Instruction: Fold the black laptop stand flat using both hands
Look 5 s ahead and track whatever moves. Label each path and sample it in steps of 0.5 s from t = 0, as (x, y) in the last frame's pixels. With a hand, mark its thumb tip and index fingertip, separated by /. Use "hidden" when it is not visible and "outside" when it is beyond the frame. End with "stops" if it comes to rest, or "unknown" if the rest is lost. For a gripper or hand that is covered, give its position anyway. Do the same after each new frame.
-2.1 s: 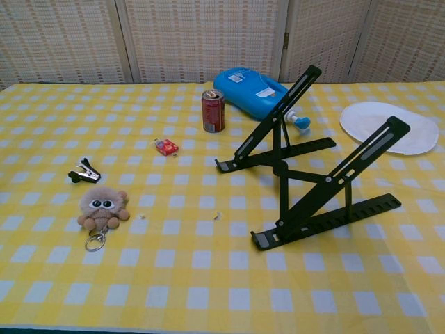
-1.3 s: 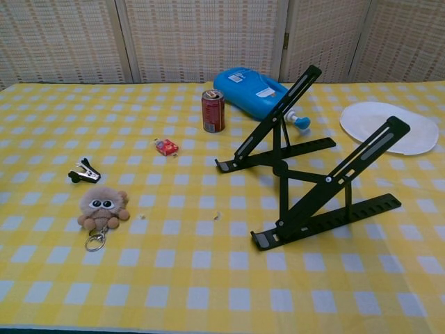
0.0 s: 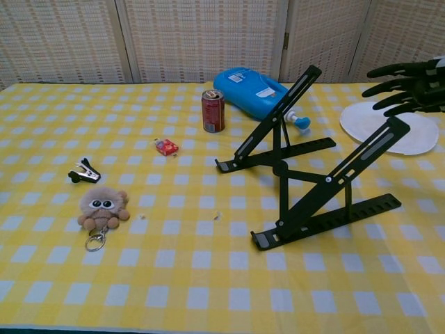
black folding laptop stand: (311, 170) (311, 170) (307, 168) (290, 168) (266, 172) (254, 176) (252, 180) (247, 182) (234, 185) (231, 186) (230, 187)
right robot hand: (395, 99)/(367, 74) (327, 106)/(319, 86) (290, 101)/(285, 80) (252, 105)/(244, 79) (222, 120)/(208, 92) (223, 134)/(197, 100) (230, 132)/(208, 99) (193, 142)/(180, 107) (215, 120)/(186, 81) (283, 112)/(243, 73) (316, 164)/(273, 121)

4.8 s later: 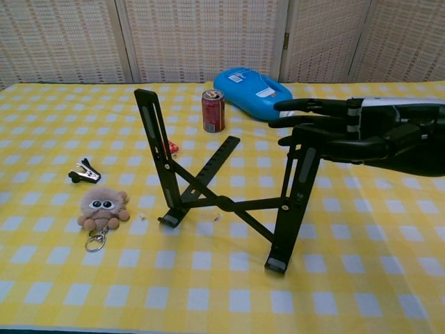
left robot hand: outside outside outside outside outside outside (17, 161)/(26, 108) (100, 184)/(126, 129) (147, 194)/(167, 147) (167, 195)/(186, 158) (169, 194)/(188, 162)
right robot hand: (316, 148)/(274, 106) (316, 188)/(270, 143) (332, 219)/(277, 166) (334, 236)/(278, 180) (331, 253)/(275, 194) (337, 255)/(276, 192) (385, 205)/(307, 132) (407, 166)/(330, 95) (399, 172)/(329, 105) (399, 177)/(331, 111) (401, 177)/(332, 112)

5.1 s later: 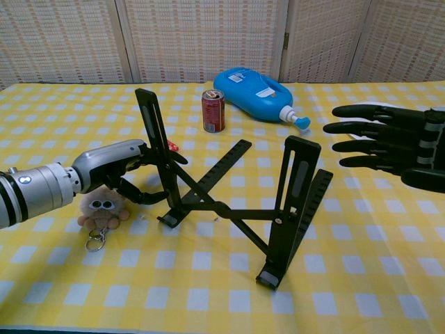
black folding laptop stand: (232, 193) (232, 196) (218, 198) (214, 199) (220, 195) (228, 205) (229, 207) (229, 207) (232, 207) (234, 207) (236, 207)
left robot hand: (168, 193)/(187, 162) (168, 197)/(187, 170) (148, 201)/(170, 168) (130, 188)/(156, 138) (110, 166)/(137, 109) (109, 158)/(139, 99) (124, 174)/(164, 109) (155, 194)/(198, 134) (173, 194)/(214, 135) (177, 194)/(216, 137) (180, 196)/(217, 141)
right robot hand: (401, 177)/(332, 112) (403, 176)/(334, 110) (373, 218)/(307, 143) (305, 233)/(255, 156) (293, 171)/(269, 102) (369, 86)/(358, 18) (373, 109)/(348, 22) (345, 178)/(305, 120) (334, 210)/(304, 179) (316, 226)/(293, 200) (303, 230)/(283, 208)

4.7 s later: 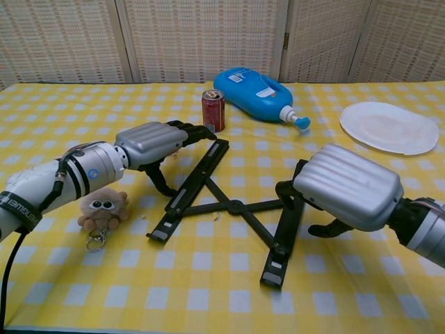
black folding laptop stand: (234, 207) (237, 207) (237, 208) (231, 212) (227, 214) (227, 214) (227, 214) (227, 214) (223, 212) (216, 214) (213, 215)
left robot hand: (177, 194)/(216, 138) (181, 197)/(218, 142) (186, 201)/(221, 148) (193, 212)/(228, 158) (185, 213)/(222, 148) (159, 191)/(193, 121) (146, 187)/(178, 117) (140, 185)/(171, 116) (138, 185)/(168, 116) (133, 176)/(161, 105) (82, 152)/(103, 75)
right robot hand: (309, 230)/(288, 207) (300, 230)/(280, 208) (288, 229)/(269, 210) (266, 232)/(246, 212) (259, 236)/(222, 205) (267, 242)/(188, 194) (269, 239)/(190, 204) (262, 240)/(185, 208) (246, 232)/(195, 211) (232, 219)/(177, 191) (297, 147)/(261, 112)

